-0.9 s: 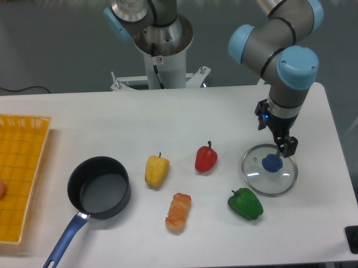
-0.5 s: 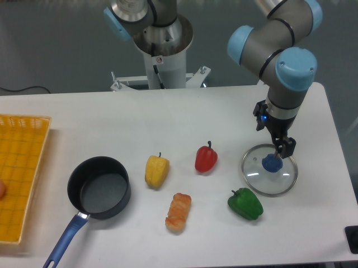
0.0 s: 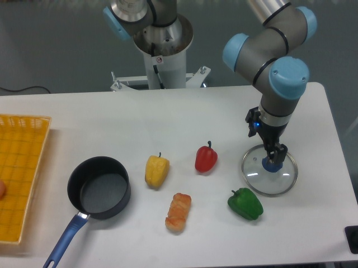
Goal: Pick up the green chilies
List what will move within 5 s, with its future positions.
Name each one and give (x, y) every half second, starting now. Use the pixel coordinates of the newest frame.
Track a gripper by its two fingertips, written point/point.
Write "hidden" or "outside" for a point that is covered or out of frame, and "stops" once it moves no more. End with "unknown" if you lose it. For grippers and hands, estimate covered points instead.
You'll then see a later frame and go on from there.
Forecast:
gripper: (267, 161)/(251, 136) (271, 170)/(255, 145) (280, 187)/(270, 159) (267, 209)/(270, 180) (256, 218)/(266, 190) (250, 217)/(262, 191) (245, 217)/(258, 192) (242, 215)/(255, 190) (243, 212)/(251, 193) (244, 208)/(247, 195) (240, 207)/(239, 194)

